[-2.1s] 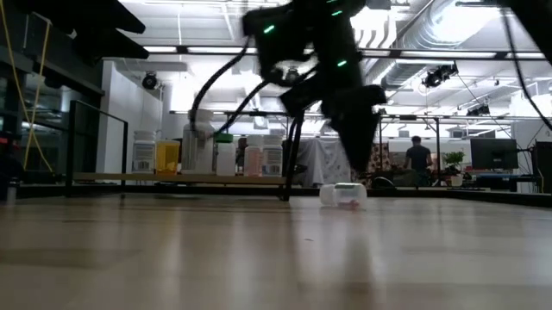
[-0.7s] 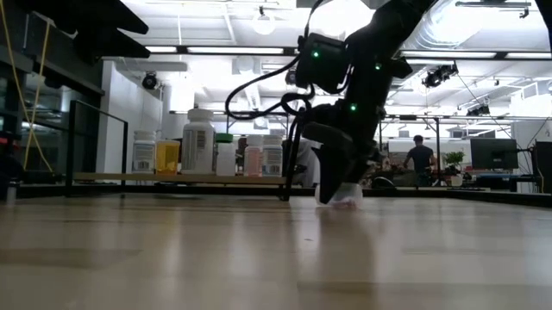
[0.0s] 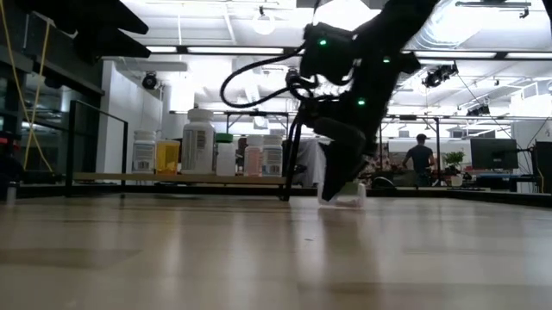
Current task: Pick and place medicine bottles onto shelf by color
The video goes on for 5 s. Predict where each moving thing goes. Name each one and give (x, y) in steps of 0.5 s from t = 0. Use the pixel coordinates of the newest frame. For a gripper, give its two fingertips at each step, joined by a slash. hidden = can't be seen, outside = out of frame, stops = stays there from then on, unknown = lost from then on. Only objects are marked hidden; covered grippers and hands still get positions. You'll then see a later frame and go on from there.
small translucent white-capped pill bottle: (342, 194) (292, 145) (258, 153) (246, 157) (248, 162) (247, 164) (245, 165) (241, 165) (237, 165) stops
robot's left gripper: (152, 53)/(150, 32) (155, 44)/(154, 20) stops
robot's right gripper: (326, 199)/(331, 198) (278, 135)/(284, 143) (231, 129)/(243, 133) (235, 138)/(248, 139) (241, 153)/(254, 155) (238, 155)/(254, 156) (235, 152)/(252, 154) (233, 156)/(249, 157) (234, 159)/(245, 159) (233, 149)/(236, 149) (230, 114)/(230, 114)

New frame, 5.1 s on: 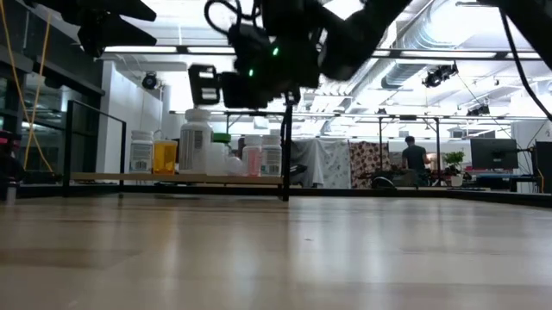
robot's right gripper: (227, 104)/(229, 104) (214, 135)/(233, 143) (223, 137)/(245, 146) (224, 140)/(247, 149) (231, 142)/(256, 151) (231, 146)/(254, 157) (230, 152)/(253, 164) (234, 159)/(256, 170) (235, 156)/(258, 166) (198, 131)/(223, 143) (226, 104)/(230, 93)

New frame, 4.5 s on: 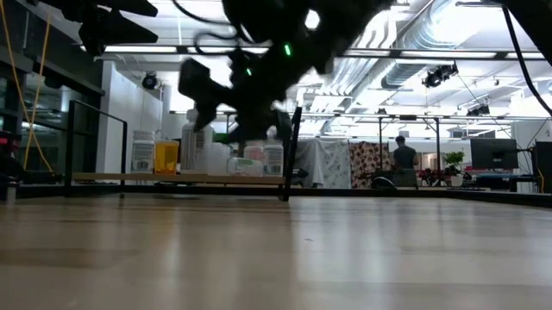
small translucent white-capped pill bottle: (245, 167) (245, 167) (245, 167) (245, 167) (246, 167) (247, 167) (245, 141) (257, 105) (295, 112) (274, 45) (265, 23)
robot's left gripper: (158, 37)/(159, 14) (158, 37)/(158, 14) (158, 38)/(158, 14) (158, 37)/(158, 14) (158, 37)/(158, 14) (158, 38)/(157, 14) (159, 37)/(158, 14) (158, 36)/(156, 12) (157, 30)/(157, 6) (206, 25)/(199, 1) (245, 44)/(247, 27)
robot's right gripper: (198, 131)/(223, 143) (226, 104)/(230, 93) (243, 150)/(239, 141) (243, 167)/(239, 157) (246, 176)/(243, 167) (247, 176)/(245, 169) (243, 155)/(241, 150) (261, 99)/(258, 104) (322, 135)/(316, 142) (268, 23)/(267, 34) (251, 23)/(252, 34)

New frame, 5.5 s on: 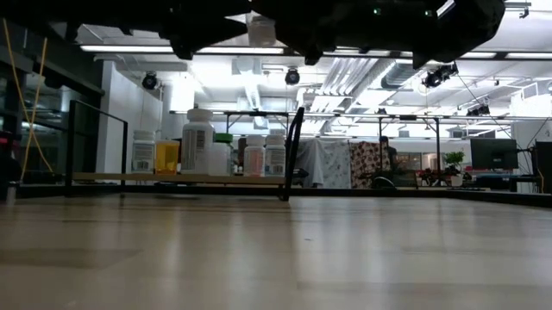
small translucent white-capped pill bottle: (261, 17) (260, 22) (259, 23) (260, 17) (260, 10) (260, 13) (260, 15) (260, 17) (257, 22) (225, 23) (198, 5)
robot's left gripper: (250, 26)/(254, 7) (245, 13)/outside (259, 29)/(263, 5) (260, 21)/outside (278, 22)/(285, 1) outside (273, 19)/outside (273, 8)/outside (271, 12)/(275, 0) (237, 12)/(242, 3) outside
robot's right gripper: (252, 19)/(252, 30) (251, 22)/(252, 32) (252, 14)/(252, 25) (252, 8)/(252, 20) outside/(253, 12) (252, 7)/(251, 20) (253, 5)/(252, 17) (253, 3)/(252, 16) (251, 13)/(252, 26) (256, 56)/(261, 65) (238, 18)/(241, 35)

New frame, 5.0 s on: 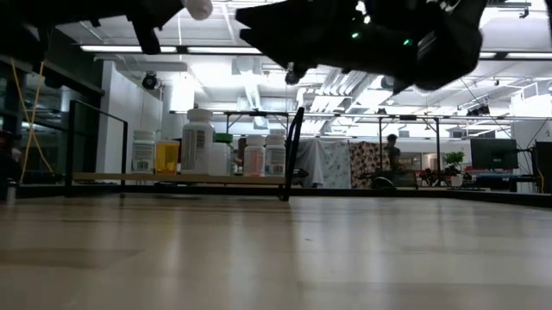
small translucent white-capped pill bottle: (198, 5) (199, 7) (198, 6) (198, 6) (200, 4) (199, 6) (199, 8) (192, 40) (200, 72) (224, 87) (227, 89)
robot's left gripper: outside outside outside outside outside outside (205, 2)/outside outside (154, 5)/outside (179, 57)/(175, 39) (211, 90)/(204, 72)
robot's right gripper: (238, 18)/(241, 35) outside/(201, 26) outside/(199, 28) outside/(198, 23) outside/(201, 21) outside/(200, 20) outside/(198, 14) (188, 23)/(191, 39) (226, 100)/(233, 103) (240, 92)/(243, 95) (238, 86)/(239, 91)

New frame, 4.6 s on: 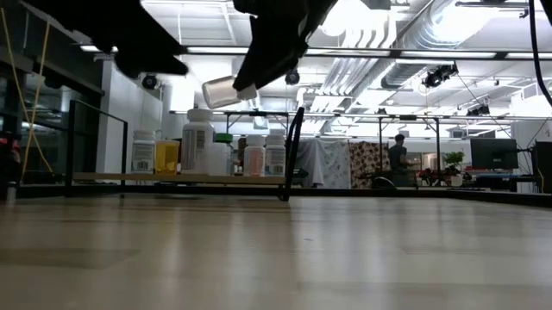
small translucent white-capped pill bottle: (229, 90) (227, 88) (225, 86) (226, 87) (203, 88) (188, 69) (189, 37) (193, 11) (215, 10) (228, 10) (228, 12)
robot's left gripper: (187, 69)/(183, 52) (215, 91)/(208, 72) (235, 88)/(230, 70) (231, 90)/(229, 82) (203, 112)/(201, 107) (188, 64)/(191, 57) (172, 40)/(170, 28) (198, 14)/(196, 0) (225, 11)/outside (230, 14)/outside (231, 23)/(232, 7)
robot's right gripper: (239, 90)/(242, 94) (237, 84)/(238, 90) (234, 79)/(235, 86) (238, 83)/(238, 90) (272, 95)/(272, 100) (322, 179)/(319, 177) (236, 22)/(241, 45) outside/(234, 28) outside/(235, 11) outside/(235, 5) outside/(234, 3)

